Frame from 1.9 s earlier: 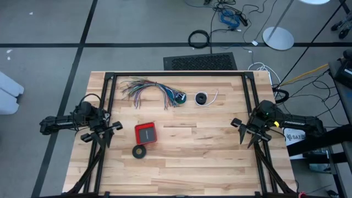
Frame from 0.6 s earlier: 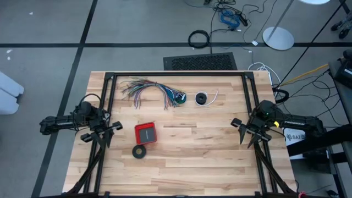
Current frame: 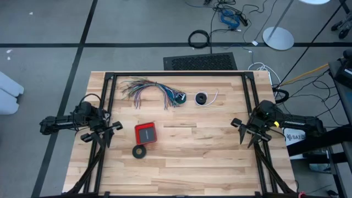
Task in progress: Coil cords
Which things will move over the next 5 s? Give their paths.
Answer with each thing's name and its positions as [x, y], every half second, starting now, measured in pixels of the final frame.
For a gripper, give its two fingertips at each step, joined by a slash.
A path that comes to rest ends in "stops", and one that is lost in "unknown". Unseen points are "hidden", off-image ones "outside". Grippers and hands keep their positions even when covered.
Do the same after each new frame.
robot's right gripper: [247, 147]/[241, 144] [247, 147]/[241, 144] [247, 147]/[241, 144] [247, 147]/[241, 144] [238, 140]/[233, 135] [233, 127]/[229, 121] [249, 113]/[247, 106] [256, 96]/[255, 88] [219, 101]/[218, 94] [217, 117]/[217, 112] [209, 111]/[208, 105]

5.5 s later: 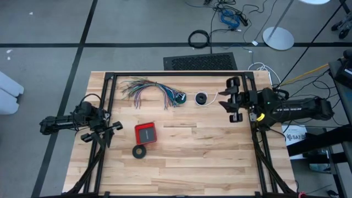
robot's left gripper: [109, 148]/[104, 150] [109, 148]/[104, 150] [109, 148]/[104, 150] [111, 146]/[107, 148] [127, 124]/[124, 128] [113, 111]/[110, 116] [130, 106]/[129, 111] [148, 103]/[148, 107] [168, 105]/[169, 109] [179, 102]/[179, 106] [179, 99]/[179, 103]
robot's right gripper: [219, 100]/[218, 93] [209, 111]/[208, 105] [211, 122]/[210, 117] [205, 113]/[204, 107] [209, 102]/[208, 95] [199, 101]/[198, 93] [198, 100]/[198, 94] [196, 103]/[196, 97] [191, 107]/[191, 102] [195, 109]/[195, 104] [199, 111]/[200, 106]

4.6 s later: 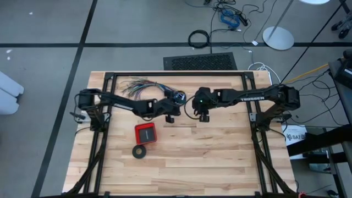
green wire spool: [180, 98] [180, 98] [180, 98] [182, 99] [183, 100] [185, 99] [189, 96] [194, 97] stops
robot's left gripper: [179, 101]/[179, 105] [180, 98]/[180, 102] [181, 98]/[180, 101] [180, 97]/[180, 100] [182, 98]/[182, 98] [184, 99]/[184, 99] [185, 91]/[185, 91] [191, 96]/[191, 96] stops
robot's right gripper: [197, 110]/[197, 105] [199, 111]/[199, 106] [196, 110]/[197, 105] [196, 110]/[196, 105] [196, 111]/[196, 106] [196, 114]/[197, 109] [195, 111]/[197, 106] [193, 112]/[194, 106] [188, 106]/[190, 102] [187, 104]/[187, 104] [187, 104]/[188, 101]

